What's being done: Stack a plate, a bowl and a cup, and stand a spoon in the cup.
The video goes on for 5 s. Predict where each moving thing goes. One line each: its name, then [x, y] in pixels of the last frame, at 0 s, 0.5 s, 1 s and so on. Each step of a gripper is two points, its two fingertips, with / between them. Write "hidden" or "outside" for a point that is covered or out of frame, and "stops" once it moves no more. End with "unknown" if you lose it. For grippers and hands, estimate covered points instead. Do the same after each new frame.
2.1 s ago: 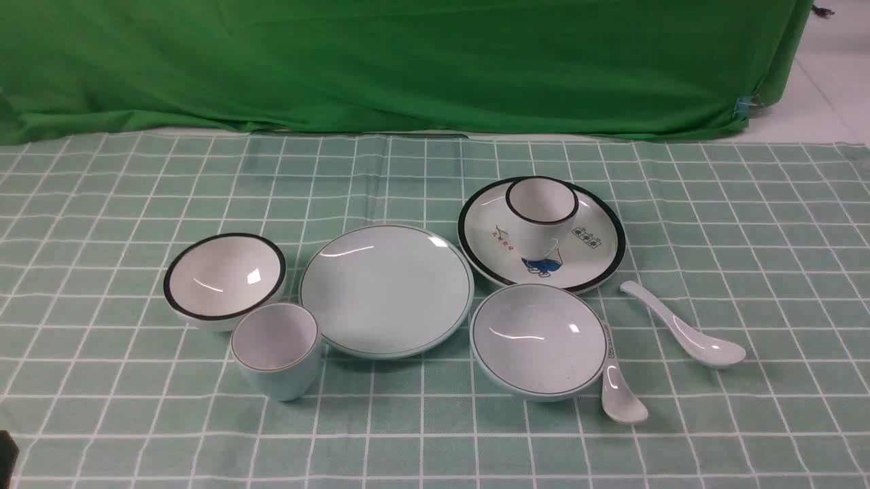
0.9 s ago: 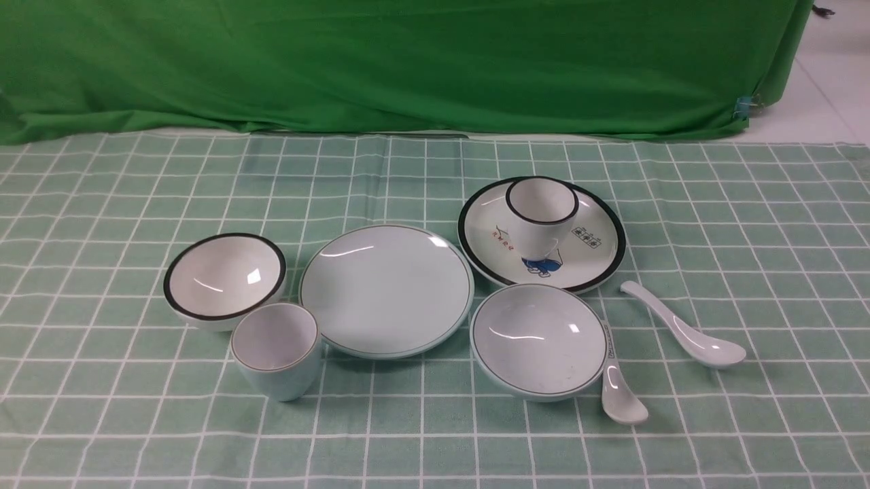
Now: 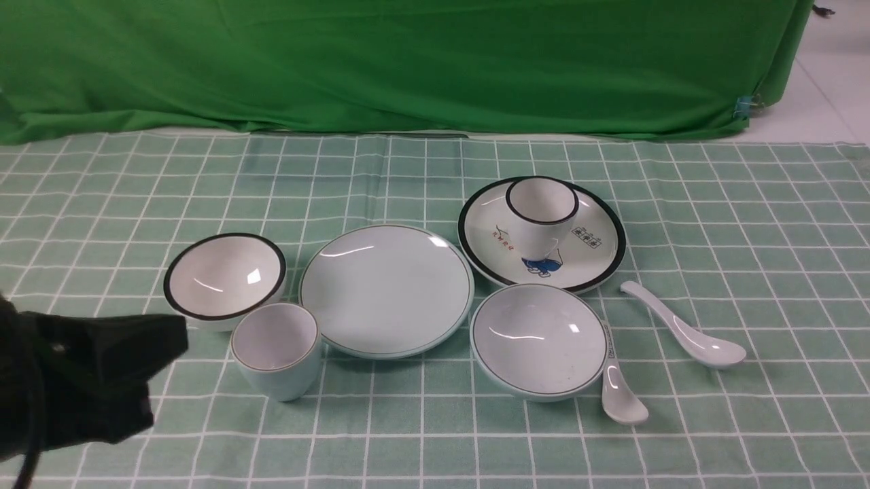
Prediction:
pale blue bowl: [538, 341] [538, 341] [538, 341] [539, 341] [539, 341] [537, 344] [537, 345] [497, 322] [423, 280] [399, 270] [392, 273]
robot's left gripper: [165, 330]/[167, 330] [209, 346]/[211, 347] [207, 319]/[209, 320] [221, 380]/[223, 381] [199, 363]/[201, 365] [197, 358]/[199, 360] [197, 358]/[199, 360] [197, 358]/[199, 359] [196, 356]/[198, 358] [196, 356]/[198, 357] [227, 379]/[229, 381]
robot's right gripper: outside outside [815, 405]/[828, 402] [551, 347]/[576, 323] [474, 355]/[503, 325] [472, 347]/[499, 317] [457, 381]/[486, 349] [484, 364]/[490, 356] [363, 281]/[367, 274] [346, 300]/[361, 276] [379, 261]/[401, 230]

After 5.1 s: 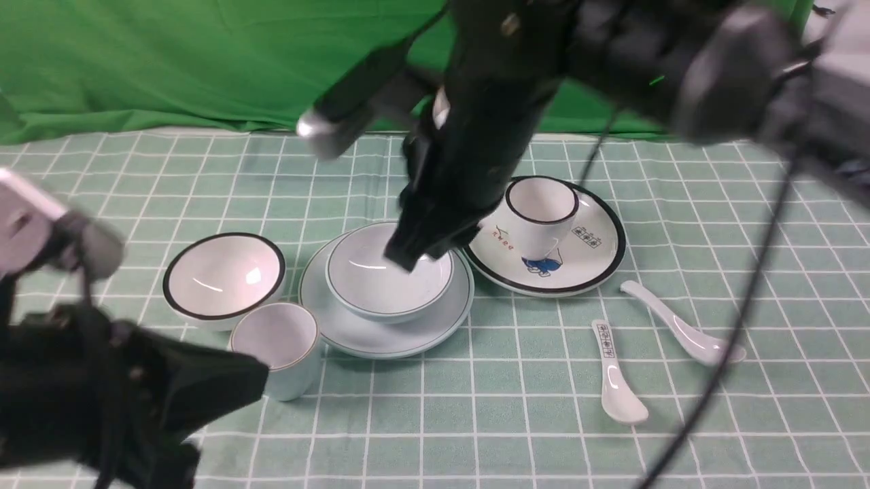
pale blue cup: [277, 350] [277, 350] [272, 357] [296, 338] [341, 299] [385, 260] [394, 252] stops
plain white ceramic spoon: [688, 330] [688, 330] [688, 330] [688, 330] [688, 330] [688, 330] [688, 330] [688, 330] [688, 330] [610, 283] [532, 237]
robot's left gripper: [246, 377]/[248, 379] [285, 361]/[289, 365] [292, 350]/[316, 375] [351, 265]/[354, 268] [409, 253]/[411, 255] [406, 263]/[415, 273] [416, 149]/[457, 173] [294, 232]/[295, 232] [230, 338]/[231, 339] stops
robot's right gripper: [408, 238]/[421, 221] [639, 293]/[641, 290] [745, 377]/[748, 373] [760, 370]/[765, 363] [755, 362]/[761, 354] [750, 376]/[770, 349] [700, 332]/[732, 311] [644, 296]/[674, 279] [629, 301]/[658, 284] [652, 317]/[663, 311] [567, 218]/[582, 211]

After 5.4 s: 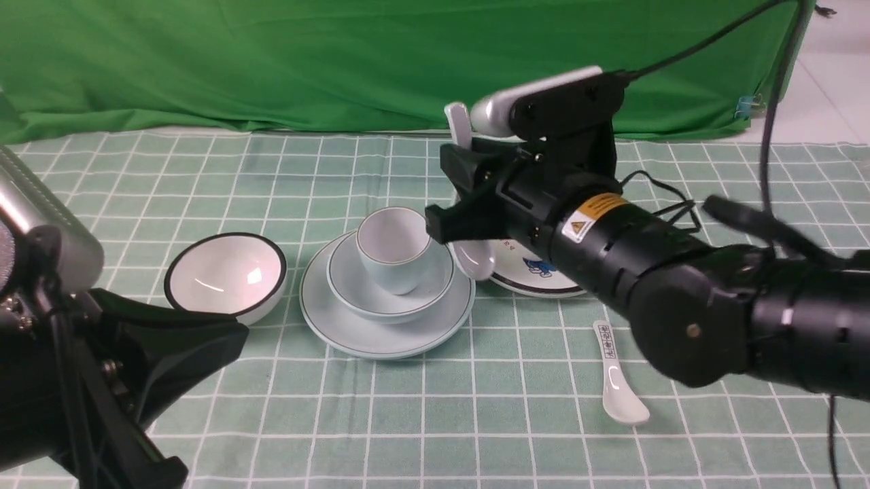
plain white ceramic spoon: [469, 200] [434, 203] [400, 206] [389, 213] stops
robot's left gripper: [229, 336]/[230, 337] [226, 332]/[227, 333] [226, 317]/[227, 318] [225, 311]/[227, 312] [158, 270]/[160, 271] [71, 383]/[72, 384] [83, 391]/[84, 393] [83, 391]/[84, 393] [86, 393]/[87, 394] stops
robot's right gripper: [453, 136]/[471, 130] [379, 109]/[395, 104] [371, 160]/[386, 154] [364, 154]/[401, 141] [500, 165]/[532, 150] [690, 325]/[698, 319] [705, 325]/[714, 318] [869, 317]/outside outside outside outside

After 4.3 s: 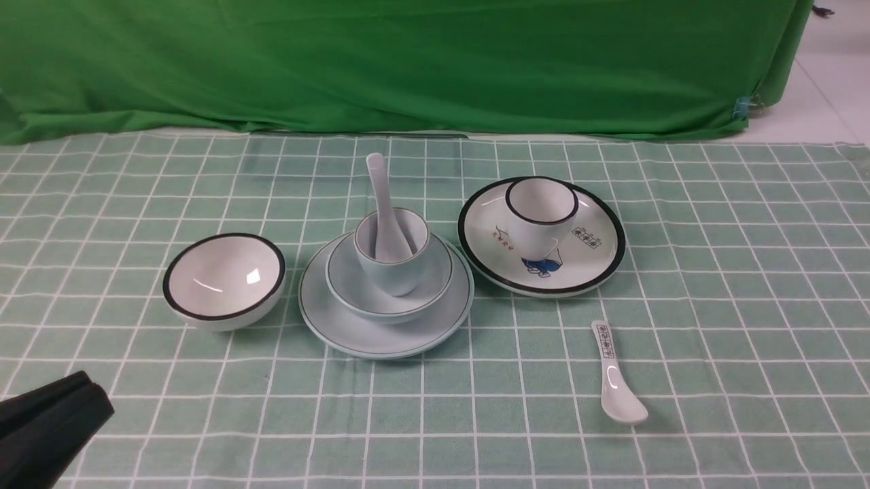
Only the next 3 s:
robot's left gripper: [89, 395]/[90, 396] [89, 395]/[90, 396] [89, 395]/[90, 396] [89, 395]/[91, 397] outside [22, 447]/[25, 447] [22, 447]/[25, 447]

